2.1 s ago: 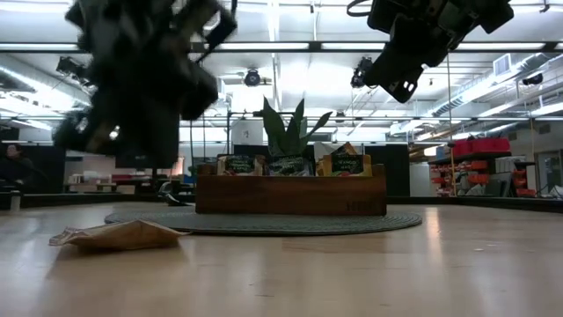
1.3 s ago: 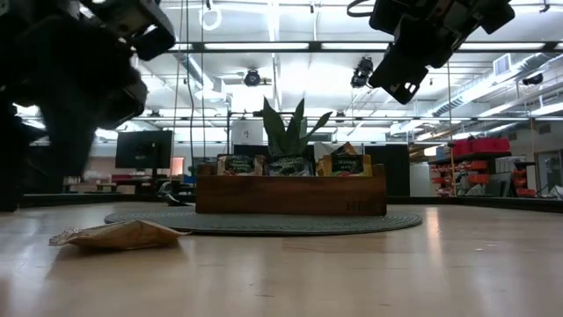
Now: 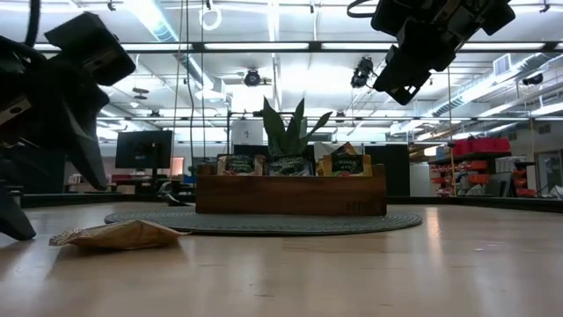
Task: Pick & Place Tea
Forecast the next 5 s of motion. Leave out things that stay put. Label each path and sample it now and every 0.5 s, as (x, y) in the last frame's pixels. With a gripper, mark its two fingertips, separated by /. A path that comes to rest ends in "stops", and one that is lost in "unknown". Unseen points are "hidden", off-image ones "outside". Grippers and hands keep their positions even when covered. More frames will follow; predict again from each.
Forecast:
tan tea packet: (121, 235) (124, 234) (164, 234) (186, 235) (239, 191) (268, 141) (292, 89) (316, 37) hidden hidden hidden
robot's left gripper: (36, 241)/(108, 193) (84, 238)/(143, 197) (69, 244)/(103, 222) (112, 240)/(113, 239) (179, 138)/(179, 138) (238, 70)/(238, 70) (236, 72)/(236, 72) (279, 19)/(279, 19) (288, 9)/(288, 8) (297, 6)/(299, 1) outside
robot's right gripper: (378, 87)/(378, 88) (373, 90)/(372, 91) (372, 94)/(372, 95) (372, 96)/(372, 97) (374, 92)/(374, 93) (373, 71)/(373, 72) (366, 39)/(358, 56) (358, 30)/(344, 56) (348, 25)/(340, 43) (343, 29)/(343, 30) outside

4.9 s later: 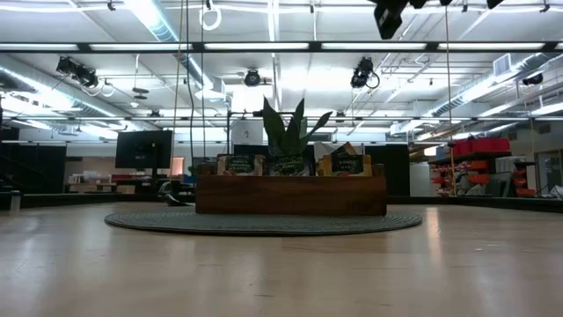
tan tea packet: hidden hidden hidden hidden hidden hidden hidden hidden hidden (236, 127) (233, 142)
robot's left gripper: outside outside outside outside outside outside outside outside (243, 56)/(243, 56) (236, 108)/(236, 108) (231, 120)/(231, 120)
robot's right gripper: outside outside outside outside outside outside outside outside/(358, 14) (368, 14)/(365, 32) (366, 21)/(366, 38) (363, 27)/(367, 43)

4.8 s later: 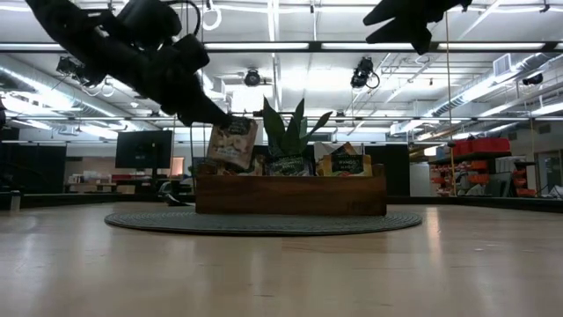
tan tea packet: (232, 142) (234, 144) (237, 166) (236, 173) (235, 180) stops
robot's left gripper: (231, 121)/(231, 121) (232, 124)/(232, 124) (236, 145)/(236, 145) (237, 157)/(236, 155) (240, 103)/(243, 89) (218, 124)/(224, 113) (174, 167)/(184, 159) (151, 182)/(162, 177) (163, 188)/(173, 182) (153, 199)/(164, 194) (164, 197)/(178, 189)
robot's right gripper: (364, 24)/(366, 41) (362, 29)/(367, 46) (359, 33)/(365, 50) (360, 34)/(366, 51) (361, 37)/(367, 53) (365, 48)/(371, 61) (367, 54)/(372, 65) (369, 57)/(374, 67) (369, 57)/(375, 68) stops

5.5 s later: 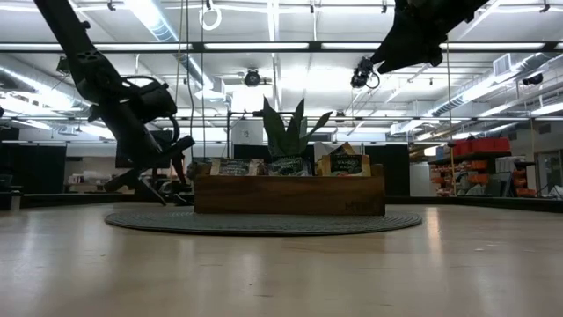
dark purple tea packet: (186, 202) (189, 201) (204, 181) (221, 136) (233, 82) (245, 28) (247, 17) (247, 16) (257, 25) (273, 40) (289, 56)
robot's left gripper: (166, 204)/(188, 190) (172, 209)/(182, 202) (192, 192)/(193, 191) (212, 115)/(213, 115) (231, 59)/(231, 58) (238, 28)/(238, 27) (239, 22)/(239, 21) (238, 23)/(239, 22) (239, 19)/(240, 17) (232, 45)/(234, 39) (218, 60)/(221, 54)
robot's right gripper: (371, 63)/(378, 72) (371, 63)/(378, 72) (366, 56)/(374, 67) (345, 18)/(352, 37) (319, 5)/(324, 27) outside/(279, 13) outside/(266, 8) outside/(255, 14) (256, 6)/(256, 6) (287, 9)/(287, 9) (305, 33)/(305, 33)

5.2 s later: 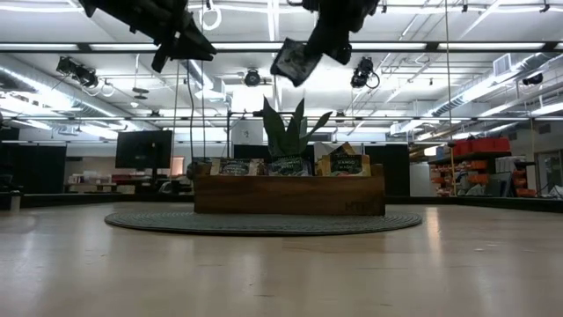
dark purple tea packet: (296, 62) (294, 100) (292, 138) (295, 168) stops
robot's left gripper: (214, 58)/(217, 53) (212, 59)/(216, 53) (212, 59)/(216, 53) (212, 61)/(215, 55) (212, 61)/(215, 55) (211, 63)/(214, 57) (226, 20)/(226, 20) (226, 5)/(226, 5) (198, 46)/(198, 46) (176, 37)/(176, 36) (148, 21)/(148, 21)
robot's right gripper: (307, 51)/(307, 51) (305, 114)/(305, 114) (301, 129)/(301, 129) (307, 161)/(307, 161) (301, 144)/(301, 147) (291, 108)/(292, 119) (286, 35)/(286, 36) (354, 23)/(354, 23) (406, 45)/(406, 45) (427, 62)/(427, 62) (446, 65)/(446, 65)

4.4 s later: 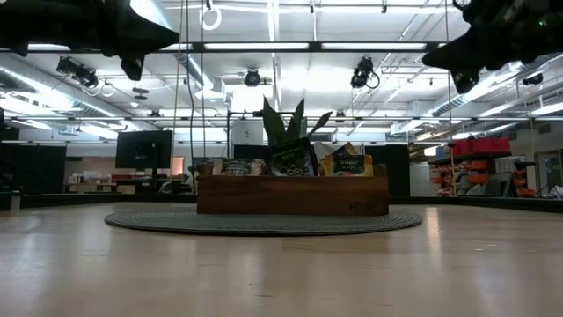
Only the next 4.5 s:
robot's left gripper: (180, 39)/(180, 39) (151, 22)/(151, 22) (148, 41)/(148, 41) (154, 62)/(154, 61) (154, 78)/(154, 78) (155, 86)/(155, 86) stops
robot's right gripper: (423, 60)/(423, 60) (442, 63)/(442, 63) (440, 78)/(440, 78) (438, 87)/(438, 87) stops

